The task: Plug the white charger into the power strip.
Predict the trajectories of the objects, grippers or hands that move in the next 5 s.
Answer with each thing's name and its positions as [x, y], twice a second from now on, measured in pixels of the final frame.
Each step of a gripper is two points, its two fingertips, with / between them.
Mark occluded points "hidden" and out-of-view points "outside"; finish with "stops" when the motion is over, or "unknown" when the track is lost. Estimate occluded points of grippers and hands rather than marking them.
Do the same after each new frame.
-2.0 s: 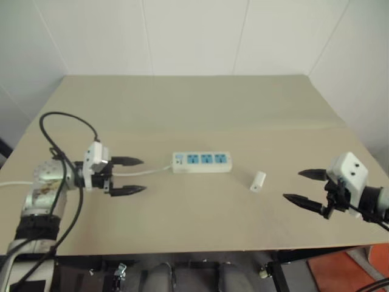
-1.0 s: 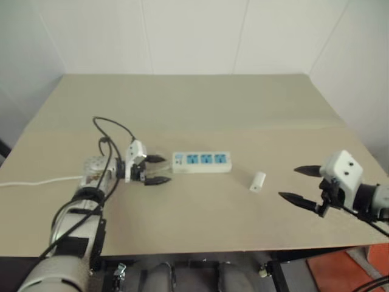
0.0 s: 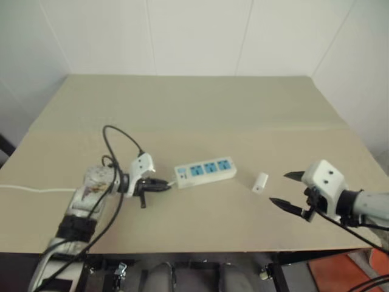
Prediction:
white power strip with blue sockets: [205, 173] [205, 173] [205, 173] [205, 173] [205, 175] [204, 177] [204, 179] [203, 180] stops
left gripper: [169, 182]/[171, 187] [169, 178]/[174, 195] [181, 155]/[185, 178] [183, 163]/[187, 185] [183, 165]/[187, 187] [183, 167]/[187, 188] [182, 169]/[187, 190] [181, 170]/[186, 191] stops
right gripper: [283, 175]/[269, 198] [283, 176]/[269, 199] [283, 176]/[267, 198] [284, 174]/[267, 195] [281, 170]/[270, 195] [278, 166]/[272, 194] [267, 165]/[274, 195] [256, 172]/[271, 193] [245, 179]/[267, 192] [240, 185]/[264, 192] [248, 188]/[260, 191]

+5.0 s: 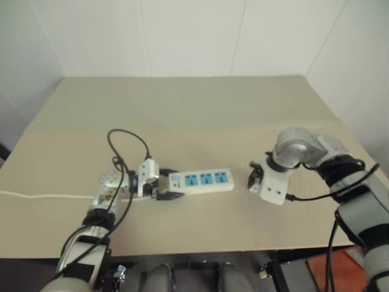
white power strip with blue sockets: [201, 182] [201, 182] [204, 188] [205, 192] stops
white charger: [257, 183] [248, 159] [230, 140] [212, 148] [202, 167] [197, 173] [194, 175] [195, 176] [195, 177] [196, 179] [194, 181]
left gripper: [180, 172]/[185, 194] [180, 172]/[185, 195] [183, 176]/[186, 199] stops
right gripper: [248, 188]/[260, 191] [238, 158]/[245, 167] [222, 132]/[222, 143] [207, 136]/[204, 146] [196, 155]/[193, 166] [191, 162]/[189, 173] [188, 164]/[186, 174] [189, 166]/[187, 175] [189, 167]/[187, 177] [191, 168]/[188, 178] [189, 171]/[186, 181]

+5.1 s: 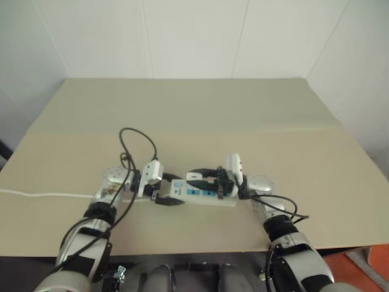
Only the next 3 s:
left gripper: [183, 179]/[185, 202] [182, 179]/[184, 203] [181, 180]/[183, 205] [176, 179]/[178, 205] [159, 179]/[160, 204] [142, 178]/[142, 203] [136, 177]/[136, 202]
right gripper: [189, 172]/[186, 182] [190, 171]/[187, 186] [192, 170]/[189, 191] [202, 171]/[199, 195] [238, 175]/[234, 202] [274, 179]/[270, 208] [288, 182]/[283, 212]

